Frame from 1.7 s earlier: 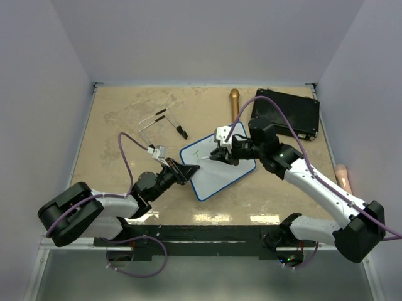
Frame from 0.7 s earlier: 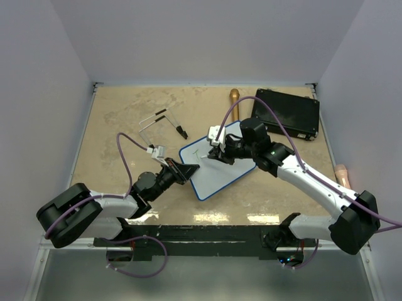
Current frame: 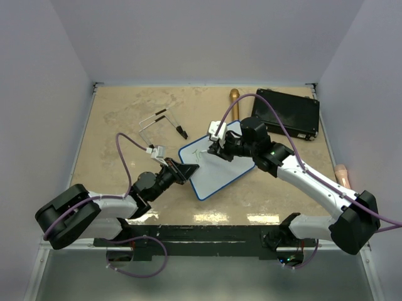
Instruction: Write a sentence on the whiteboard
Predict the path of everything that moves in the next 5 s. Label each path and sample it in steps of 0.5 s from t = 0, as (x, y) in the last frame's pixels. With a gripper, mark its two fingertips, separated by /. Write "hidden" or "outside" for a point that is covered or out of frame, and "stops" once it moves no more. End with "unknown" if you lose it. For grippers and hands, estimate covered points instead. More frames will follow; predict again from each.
white marker pen: (214, 150) (214, 154) (212, 153) (221, 141) (219, 143) (219, 144) (218, 145) (218, 148) (217, 146) (214, 137) (214, 138)
robot's right gripper: (209, 150)/(210, 148) (209, 154)/(210, 152) (208, 153)/(208, 151) (217, 141)/(218, 139) (214, 142)/(215, 140) (214, 143)/(214, 141) (214, 145)/(215, 143) (214, 149)/(215, 147) (213, 148)/(214, 146) (209, 136)/(210, 134) (209, 137)/(209, 135)

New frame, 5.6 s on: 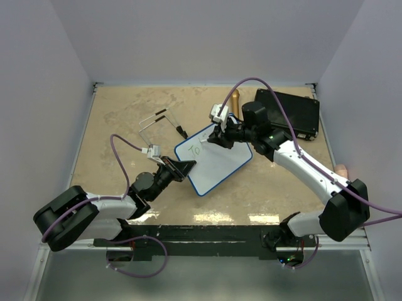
white marker pen: (213, 139) (217, 148) (216, 145) (214, 145) (214, 147) (216, 149) (216, 148) (216, 146) stops
robot's right gripper: (209, 139)/(209, 137) (213, 148)/(213, 146) (211, 144)/(212, 143) (209, 145)/(210, 143) (209, 147)/(210, 145) (211, 149)/(211, 147) (212, 148)/(212, 146) (211, 145)/(211, 144) (211, 146)/(212, 144) (213, 148)/(213, 146) (215, 143)/(215, 141)

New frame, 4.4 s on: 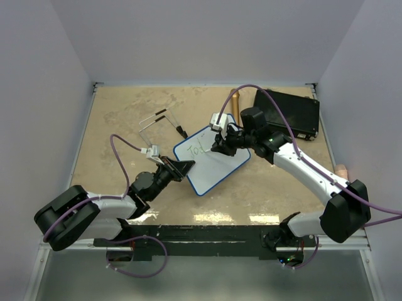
white marker pen: (217, 149) (217, 146) (218, 143) (215, 146) (216, 145) (222, 140) (224, 142) (223, 143) (223, 143) (222, 145) (221, 146)
robot's right gripper: (212, 148)/(213, 146) (215, 144)/(216, 143) (213, 142)/(214, 140) (210, 146)/(211, 144) (211, 145)/(211, 144) (218, 139)/(219, 137) (220, 141)/(220, 139) (220, 142)/(220, 140) (220, 142)/(220, 140) (219, 142)/(220, 140) (217, 145)/(217, 143)

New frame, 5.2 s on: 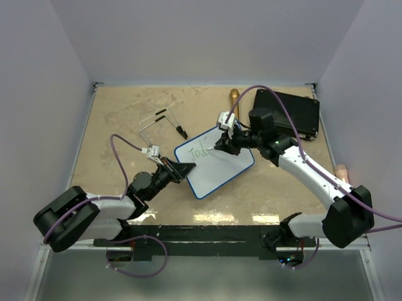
blue-framed whiteboard: (215, 158) (215, 159) (216, 160) (216, 159) (217, 157) (219, 151) stops
white marker pen: (220, 147) (221, 145) (220, 146) (220, 145) (222, 142) (223, 137) (225, 135) (225, 136) (224, 137) (223, 138) (223, 141)
robot's left gripper: (194, 163)/(195, 163) (195, 163)/(195, 163) (195, 164)/(196, 164) (195, 164)/(195, 164) (194, 163)/(194, 163) (196, 156)/(197, 156) stops
robot's right gripper: (216, 146)/(216, 144) (216, 145)/(217, 143) (215, 146)/(215, 144) (216, 145)/(217, 143) (216, 145)/(217, 143) (219, 134)/(219, 132) (221, 133)/(222, 132) (221, 136)/(222, 134) (220, 136)/(221, 134) (219, 137)/(220, 135) (219, 141)/(220, 139)

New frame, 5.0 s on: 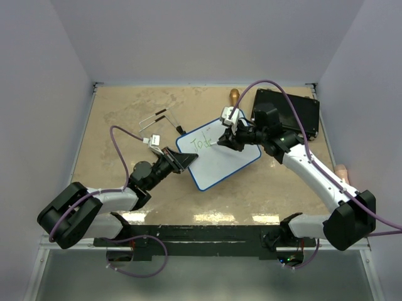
white marker pen: (223, 142) (223, 140) (223, 137) (224, 137) (225, 138) (226, 136) stops
robot's right gripper: (219, 141)/(220, 139) (219, 141)/(220, 139) (219, 136)/(220, 134) (220, 137)/(221, 136) (221, 137)/(222, 135) (221, 134)/(222, 133) (222, 135)/(222, 133) (223, 136)/(223, 134) (222, 131)/(223, 130) (222, 134)/(223, 132) (224, 143)/(225, 141)

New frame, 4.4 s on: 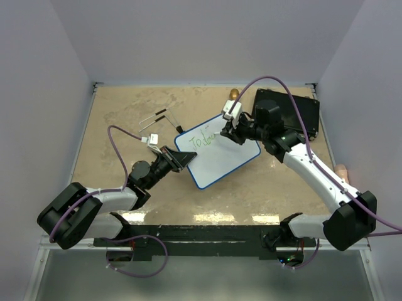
white marker pen: (227, 132) (227, 135) (227, 137) (229, 137) (237, 125) (238, 126) (237, 127) (235, 128) (235, 129) (232, 131) (229, 130)
robot's right gripper: (222, 132)/(223, 130) (224, 141)/(225, 139) (222, 146)/(222, 145) (226, 135)/(227, 133) (233, 123)/(234, 121) (234, 124)/(235, 122) (233, 125)/(234, 123) (233, 126)/(233, 124) (229, 129)/(230, 127) (229, 130)/(229, 128) (225, 129)/(226, 127)

